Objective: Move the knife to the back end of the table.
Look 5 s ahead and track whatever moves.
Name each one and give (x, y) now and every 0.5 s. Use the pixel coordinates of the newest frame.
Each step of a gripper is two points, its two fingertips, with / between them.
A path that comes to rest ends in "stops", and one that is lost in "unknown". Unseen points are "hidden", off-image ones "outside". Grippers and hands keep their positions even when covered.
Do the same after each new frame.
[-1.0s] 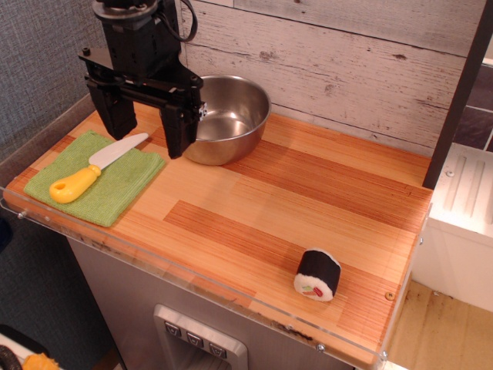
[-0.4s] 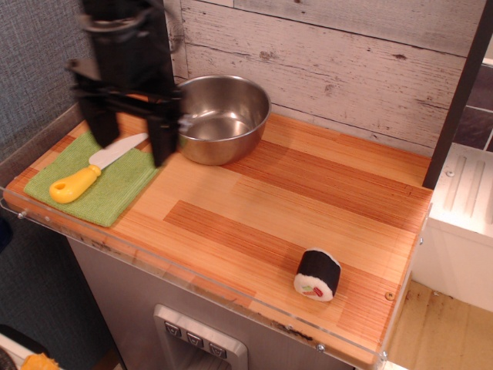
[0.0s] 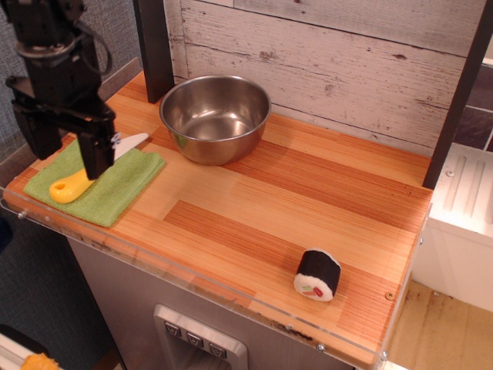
toy knife with yellow handle: (93, 170) (93, 170) (93, 170) (94, 169) (94, 169) (95, 170) (86, 120) (221, 118) (330, 178) (344, 182) (359, 187)
black robot gripper: (49, 155)/(98, 175) (51, 165)/(91, 187) (33, 171)/(68, 191) (46, 180)/(79, 201) (55, 187)/(89, 207) (61, 188)/(83, 204) (53, 139)/(78, 153) (189, 141)/(218, 154) (299, 200)/(328, 218) (311, 203)/(349, 226) (324, 205)/(370, 234)

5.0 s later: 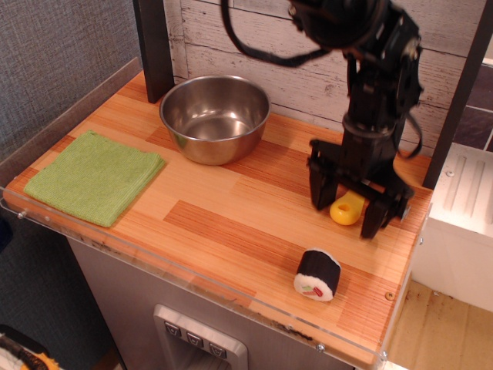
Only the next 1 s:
black robot gripper: (324, 205)/(370, 234) (263, 123)/(318, 150) (153, 127)/(206, 153)

